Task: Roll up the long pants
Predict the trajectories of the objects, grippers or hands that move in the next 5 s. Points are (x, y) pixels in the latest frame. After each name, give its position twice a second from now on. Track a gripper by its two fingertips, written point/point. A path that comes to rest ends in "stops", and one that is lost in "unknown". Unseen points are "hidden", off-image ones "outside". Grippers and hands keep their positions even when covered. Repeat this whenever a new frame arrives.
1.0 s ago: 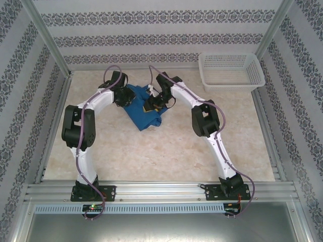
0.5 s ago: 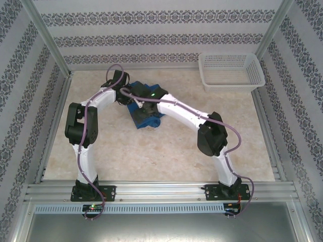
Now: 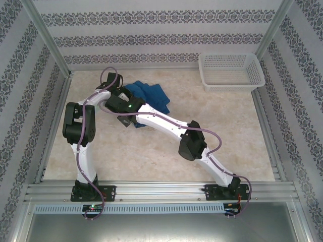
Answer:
blue long pants: (147, 102) (148, 102) (149, 101) (149, 101) (150, 100) (153, 97) (155, 97) (149, 97) (142, 86) (144, 77) (177, 55)
robot's left gripper: (130, 101)/(132, 97) (133, 97)/(137, 91) (123, 81)/(132, 67) (94, 94)/(102, 78) (97, 97)/(104, 81) (97, 97)/(104, 82) (97, 97)/(104, 82) (96, 97)/(103, 82) (95, 98)/(103, 83) stops
robot's right gripper: (130, 117)/(143, 105) (139, 119)/(152, 109) (137, 106)/(153, 97) (129, 116)/(143, 106) (137, 115)/(148, 103) (144, 111)/(154, 103) (151, 107)/(152, 106) (144, 104)/(146, 105) (141, 82)/(140, 84) (145, 77)/(145, 79) (181, 51)/(180, 52)

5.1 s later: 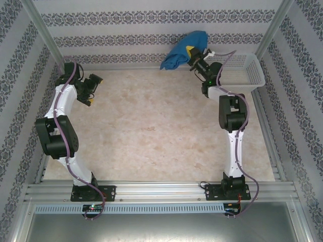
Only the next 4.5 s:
blue long pants: (185, 50) (212, 48) (231, 55) (242, 67) (235, 65) (231, 66) (230, 66) stops
robot's left gripper: (93, 99)/(101, 84) (93, 98)/(101, 83) (93, 98)/(101, 83) (94, 98)/(101, 83) (94, 101)/(102, 86) (95, 103)/(103, 88) (95, 102)/(103, 88) (90, 98)/(101, 86) (84, 121)/(100, 116) (98, 115)/(114, 115)
robot's right gripper: (187, 48)/(186, 49) (209, 47)/(208, 48) (224, 54)/(224, 56) (236, 63)/(236, 65) (233, 62)/(233, 64) (225, 57)/(224, 60) (227, 61)/(224, 74) (208, 52)/(223, 59) (208, 107)/(226, 107) (210, 109)/(227, 110)

